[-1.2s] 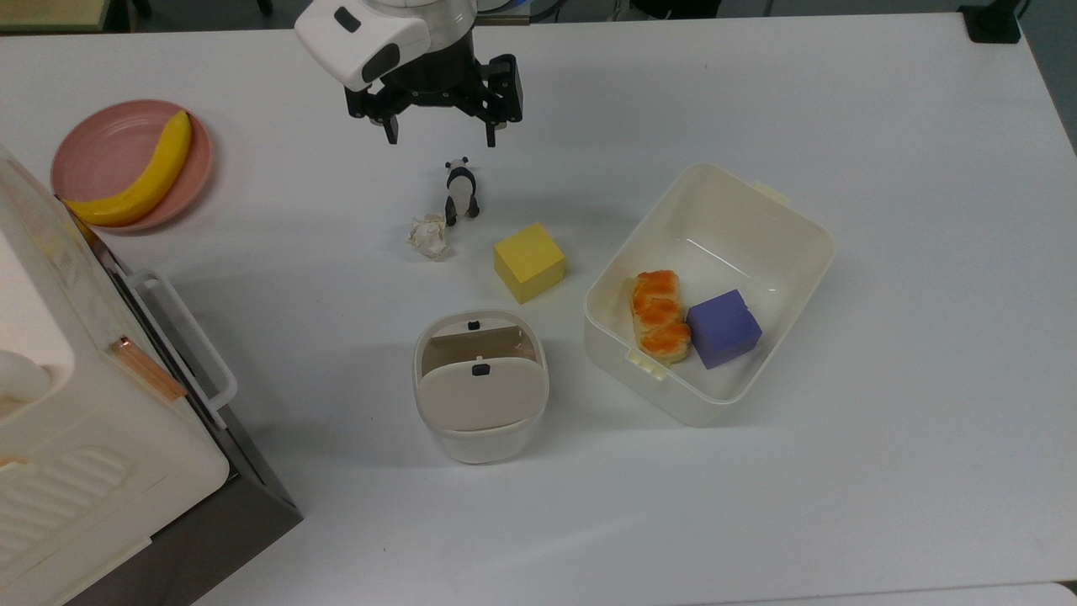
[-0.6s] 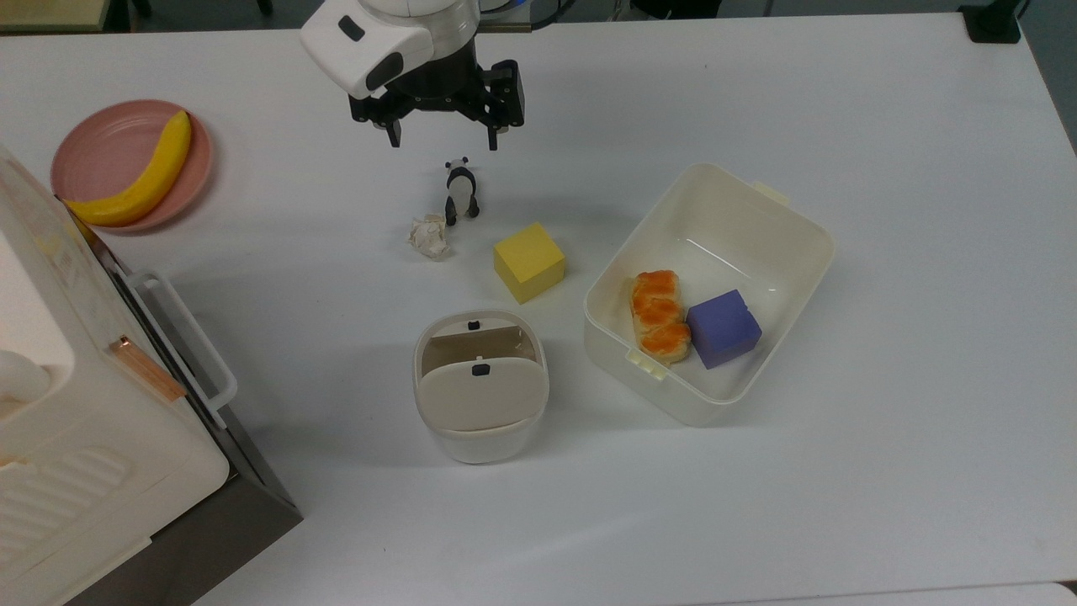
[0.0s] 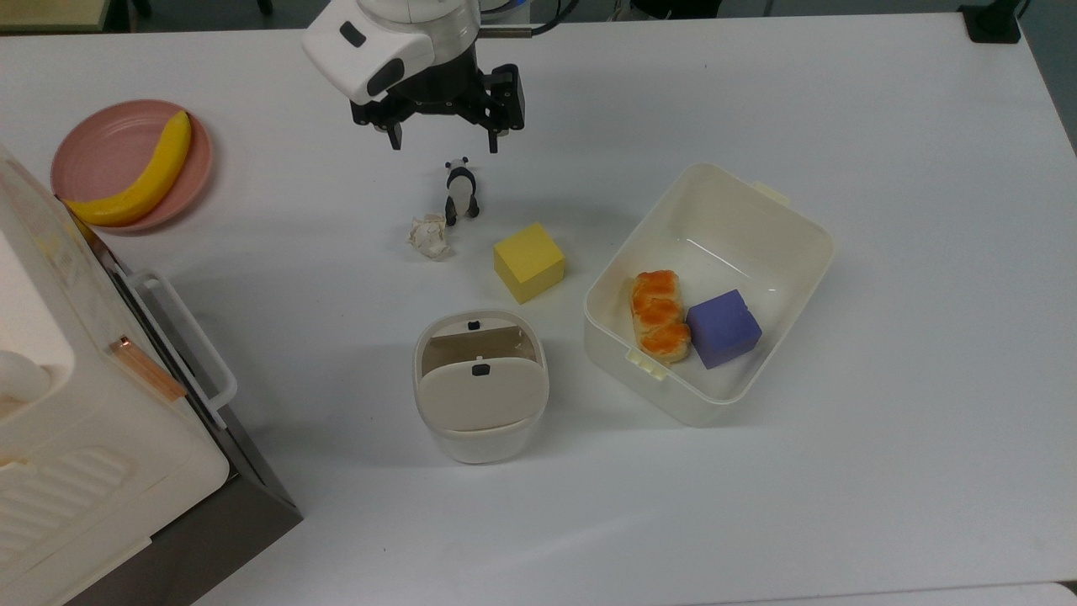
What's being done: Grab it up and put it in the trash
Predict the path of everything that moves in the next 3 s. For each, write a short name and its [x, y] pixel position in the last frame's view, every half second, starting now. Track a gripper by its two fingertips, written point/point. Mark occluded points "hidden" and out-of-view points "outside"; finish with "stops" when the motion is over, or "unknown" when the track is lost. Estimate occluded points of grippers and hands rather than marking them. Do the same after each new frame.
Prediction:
crumpled white paper ball: [431, 237] [431, 237] [431, 237] [432, 239] [416, 249] [427, 259] hidden
gripper: [400, 143]/[489, 146] [398, 157]/[480, 157] [404, 221]/[476, 220] [406, 239]/[450, 238] [412, 246]/[419, 246] [423, 263]/[430, 264] [434, 323]/[487, 335]

